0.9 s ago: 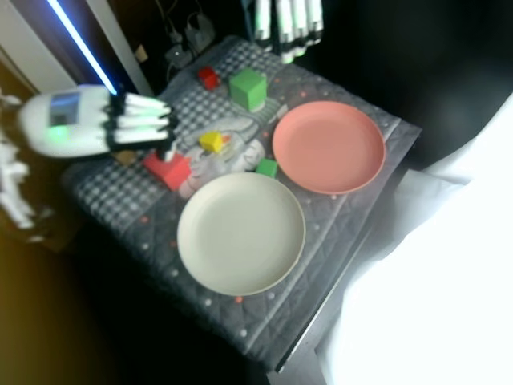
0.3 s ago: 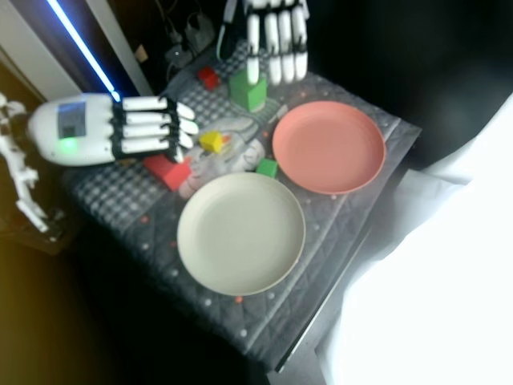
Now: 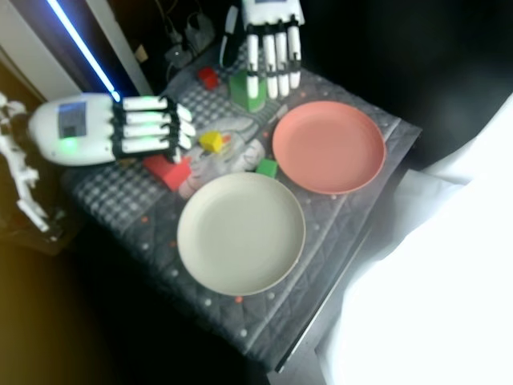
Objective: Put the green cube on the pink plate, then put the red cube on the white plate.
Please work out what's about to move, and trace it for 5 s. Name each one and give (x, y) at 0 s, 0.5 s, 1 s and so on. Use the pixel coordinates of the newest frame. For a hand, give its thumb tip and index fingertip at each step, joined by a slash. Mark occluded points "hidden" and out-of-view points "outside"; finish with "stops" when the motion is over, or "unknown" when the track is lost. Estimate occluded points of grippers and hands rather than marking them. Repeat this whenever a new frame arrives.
large green cube: (248, 89) (248, 89) (255, 90) (270, 73) (307, 62) (331, 97) (329, 128) stops
left robot hand: (167, 156)/(177, 160) (167, 156)/(178, 160) (167, 156)/(179, 161) (167, 156)/(179, 161) (170, 158)/(181, 162) (172, 159)/(182, 163) (172, 160)/(182, 164) (173, 165)/(183, 169) (174, 173)/(186, 176) (170, 184)/(188, 179) (160, 186)/(182, 177)
right robot hand: (223, 67)/(253, 97) (228, 76)/(262, 111) (246, 71)/(267, 110) (263, 60)/(285, 91) (297, 48)/(331, 79) (316, 80)/(354, 117) (305, 113)/(360, 145) (282, 99)/(358, 124) (265, 70)/(337, 84) (269, 71)/(337, 86) (269, 70)/(335, 86)

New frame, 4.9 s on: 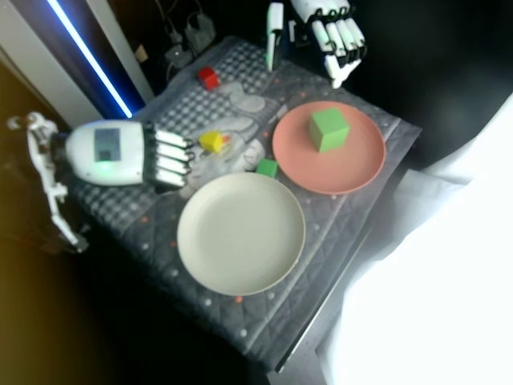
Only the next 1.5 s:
large red cube: hidden (184, 154) (208, 183) (228, 206)
left robot hand: (159, 189)/(180, 181) (165, 171)/(193, 159) (202, 204)/(226, 194) (231, 231)/(252, 222)
right robot hand: (269, 71)/(335, 87) (269, 63)/(333, 79) (260, 56)/(326, 69) (253, 50)/(321, 61)

